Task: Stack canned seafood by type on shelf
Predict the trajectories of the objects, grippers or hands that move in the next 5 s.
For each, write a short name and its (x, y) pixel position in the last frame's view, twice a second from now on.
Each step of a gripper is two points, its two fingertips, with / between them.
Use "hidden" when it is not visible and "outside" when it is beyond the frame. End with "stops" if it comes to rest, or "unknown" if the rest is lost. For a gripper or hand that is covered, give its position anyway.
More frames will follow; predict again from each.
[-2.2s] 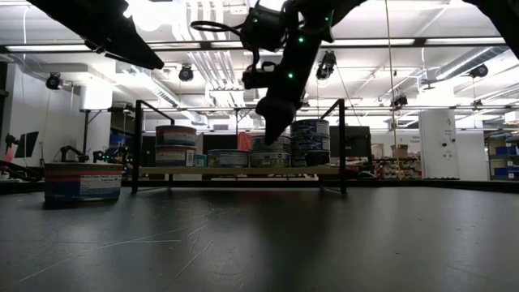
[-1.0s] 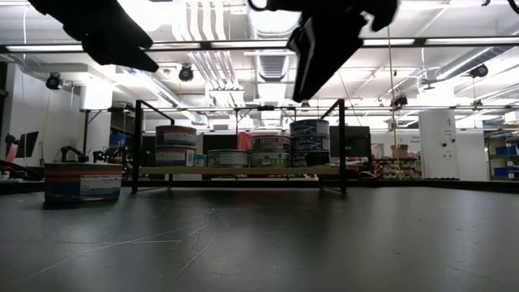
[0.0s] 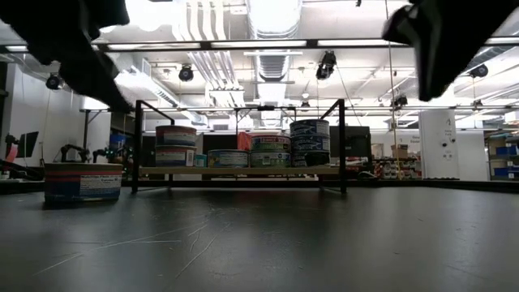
blue and red seafood can: (83, 182) (83, 182) (83, 182) (96, 183) (129, 185) (136, 185) (137, 185) (137, 185) (137, 184) (134, 180) (129, 174)
left gripper: (127, 112)/(131, 109) (95, 139)/(100, 135) (80, 160)/(85, 157) (89, 164)/(94, 161) (123, 161)/(128, 159) (123, 160)/(129, 158) (115, 160)/(120, 158) (106, 160)/(111, 157) (103, 160)/(108, 157) (98, 162)/(103, 158) (93, 165)/(99, 159)
right gripper: (422, 100)/(427, 101) (399, 91)/(405, 92) (370, 79)/(377, 81) (360, 74)/(365, 77) (311, 74)/(317, 82) (270, 79)/(277, 87) (235, 85)/(241, 93) (199, 91)/(204, 99) (196, 102)/(207, 116) (191, 102)/(220, 130) (173, 100)/(207, 137)

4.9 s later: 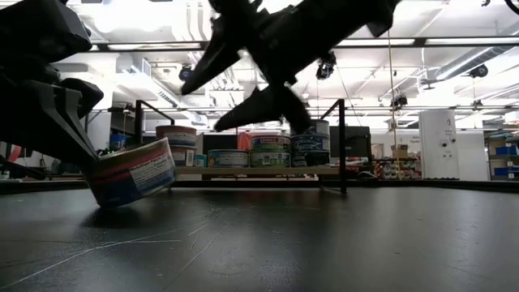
blue and red seafood can: (130, 173) (125, 177) (116, 173) (105, 168) (94, 162) (95, 165) (104, 166) (124, 165) (153, 158) (220, 127) (231, 93)
left gripper: (93, 165)/(99, 160) (93, 162)/(98, 158) (89, 173)/(95, 149) (84, 188)/(90, 140) (79, 203)/(86, 130) (92, 191)/(93, 132) (97, 185)/(96, 143) (92, 190)/(94, 166) (97, 176)/(102, 168) (146, 90)/(151, 82) (155, 48)/(159, 43)
right gripper: (182, 92)/(215, 129) (134, 130)/(173, 170) (120, 142)/(156, 173) (115, 147)/(145, 167) (109, 152)/(134, 161) (102, 150)/(133, 162) (102, 151)/(135, 163) (114, 159)/(142, 163) (137, 158)/(160, 160) (206, 123)/(225, 140) (219, 77)/(230, 112)

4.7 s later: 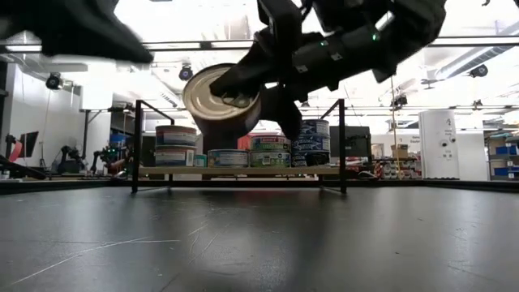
blue and red seafood can: (222, 102) (238, 86) (252, 67) (234, 18) (231, 20) (213, 4) (207, 1) (196, 5) (190, 4) (185, 1) (174, 0)
left gripper: (148, 62)/(152, 57) (161, 37)/(165, 31) (172, 14)/(176, 7) (179, 12)/(177, 0) (189, 21)/(185, 0) (201, 14)/(198, 0) (205, 13)/(202, 0) (198, 15)/(196, 0) (191, 12)/(190, 0) (186, 8)/(185, 0) (178, 7)/(179, 0)
right gripper: (211, 88)/(226, 121) (227, 68)/(234, 104) (241, 45)/(240, 85) (227, 0)/(222, 38) (224, 0)/(220, 39) (205, 0)/(200, 19) (201, 0)/(191, 23) (198, 0)/(189, 22) (195, 0)/(188, 17) (198, 0)/(191, 21) (209, 0)/(201, 16)

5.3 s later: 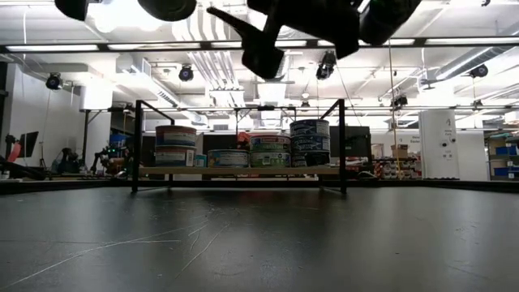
blue and red seafood can: (167, 0) (170, 51) (174, 84) (174, 101) (172, 110) stops
left gripper: (173, 6)/(175, 0) (173, 63)/(178, 35) (178, 90)/(179, 67) (176, 109)/(180, 86) (172, 119)/(177, 96) stops
right gripper: (217, 0)/(208, 10) (272, 33)/(275, 66) (291, 71)/(302, 79) stops

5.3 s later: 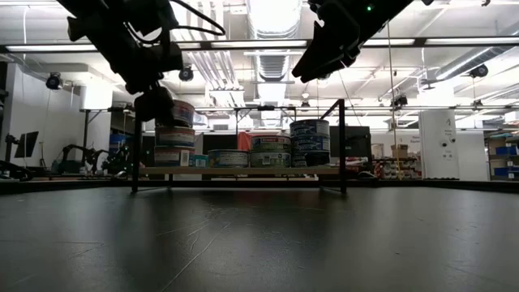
left gripper: (172, 124)/(175, 97) (173, 121)/(175, 95) (159, 117)/(163, 90) (124, 112)/(134, 81) (89, 107)/(105, 72) (17, 105)/(55, 76) outside outside (92, 84)/(111, 82) (118, 91)/(136, 78) (132, 102)/(147, 83)
right gripper: (292, 75)/(302, 80) (292, 75)/(302, 80) (297, 79)/(307, 86) (310, 89)/(319, 101) (323, 99)/(332, 116) (330, 104)/(338, 124) (345, 88)/(346, 126) (355, 76)/(351, 128) outside outside outside

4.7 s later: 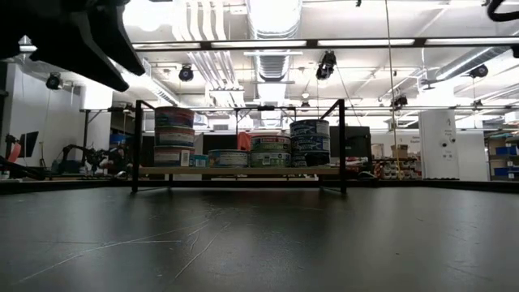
green and white seafood can: hidden hidden hidden (384, 191) (350, 190) (315, 190) (281, 189) (278, 187) (276, 186) stops
left gripper: (126, 90)/(143, 74) (135, 110)/(150, 89) (161, 127)/(179, 107) (181, 122)/(198, 106) (207, 138)/(219, 126) (232, 154)/(241, 145) (258, 170)/(262, 165) (254, 171)/(259, 165) (251, 171)/(255, 166) stops
right gripper: outside outside outside (374, 170)/(380, 171) (355, 168)/(361, 170) (336, 165)/(341, 168) (317, 162)/(322, 167) (308, 156)/(320, 170) (298, 149)/(319, 173) (298, 152)/(321, 182) (293, 149)/(319, 185)

